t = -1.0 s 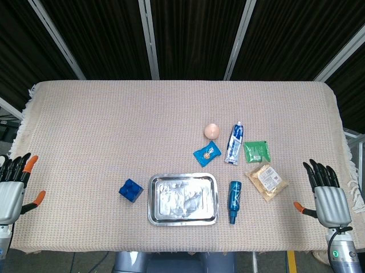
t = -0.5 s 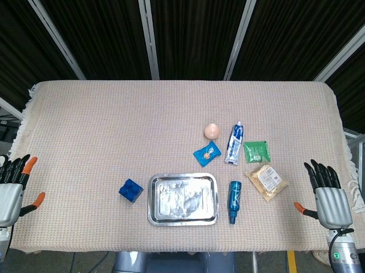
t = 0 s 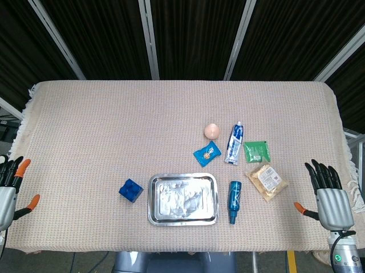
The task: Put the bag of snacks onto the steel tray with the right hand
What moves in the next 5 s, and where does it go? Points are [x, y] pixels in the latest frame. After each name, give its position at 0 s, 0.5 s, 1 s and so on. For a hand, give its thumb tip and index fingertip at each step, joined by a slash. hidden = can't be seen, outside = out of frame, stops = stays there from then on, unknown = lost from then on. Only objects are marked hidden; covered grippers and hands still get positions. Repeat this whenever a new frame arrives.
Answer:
clear bag of snacks: [267, 181] [267, 181] [267, 181] [267, 181] [267, 181] [266, 184] [257, 184] [225, 189] [184, 205] [169, 201] [169, 201]
right robot hand: [295, 203]/[306, 163] [291, 204]/[298, 163] [269, 199]/[264, 159] [266, 199]/[258, 162] [262, 198]/[254, 167] [258, 193]/[255, 178] [248, 189]/[246, 177] [218, 195]/[217, 183] [179, 214]/[176, 202] [179, 208]/[156, 171] [215, 188]/[202, 156]

